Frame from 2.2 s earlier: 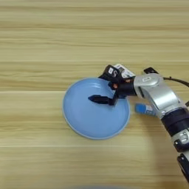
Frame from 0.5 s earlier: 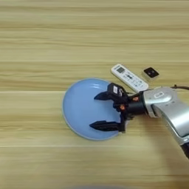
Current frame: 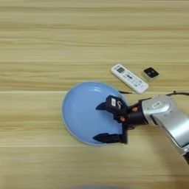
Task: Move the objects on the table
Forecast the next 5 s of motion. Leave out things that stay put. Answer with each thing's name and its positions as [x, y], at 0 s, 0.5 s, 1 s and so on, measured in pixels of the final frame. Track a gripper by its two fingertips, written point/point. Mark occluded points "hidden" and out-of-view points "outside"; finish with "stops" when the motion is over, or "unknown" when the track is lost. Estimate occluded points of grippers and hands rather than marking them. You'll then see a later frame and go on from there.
blue plate: [96, 113] [96, 124] [99, 136] [100, 141] stops
black robot gripper: [95, 109]/[92, 138] [94, 119]/[96, 152] [94, 134]/[100, 170] [93, 119]/[97, 153] [98, 70]/[94, 97] [111, 55]/[105, 79] [116, 65]/[111, 89] [115, 75]/[112, 96] [113, 81]/[112, 97] [112, 88]/[112, 98] [113, 90]/[113, 95]

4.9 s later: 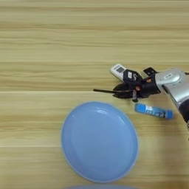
black tweezers: [113, 92] [114, 92] [111, 82] [104, 82] [103, 111] [105, 130] [103, 132] stops
black robot gripper: [113, 90]/[113, 95] [114, 91]/[113, 93] [110, 81]/[110, 83] [105, 81]/[105, 83] [103, 109]/[103, 113] [104, 128]/[104, 131] [101, 127]/[102, 133] [99, 106]/[98, 122] [106, 73]/[101, 94] [123, 55]/[111, 75] [126, 61]/[113, 80]

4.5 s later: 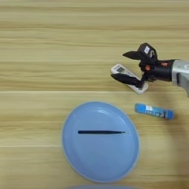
white remote control: [130, 79] [130, 79] [130, 79] [129, 79] [127, 77] [120, 72] [115, 74] [112, 87] [111, 104] [110, 121] [107, 138]
black robot gripper: [123, 55]/[111, 75] [126, 61]/[113, 80] [129, 68]/[116, 85] [130, 71]/[118, 85] [127, 69]/[117, 82] [119, 63]/[110, 76] [111, 64]/[104, 81] [107, 76]/[103, 95] [103, 93]/[103, 115] [100, 110]/[104, 134] [97, 128]/[103, 152]

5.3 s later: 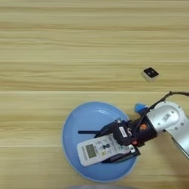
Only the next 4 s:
white remote control: [104, 148] [100, 147] [100, 146] [100, 144] stops
black robot gripper: [94, 138]/[102, 162] [90, 138]/[97, 160] [88, 131]/[96, 159] [95, 88]/[97, 122] [125, 69]/[121, 96] [149, 78]/[142, 101] [150, 80]/[143, 102] [149, 82]/[142, 104] [149, 78]/[142, 99]

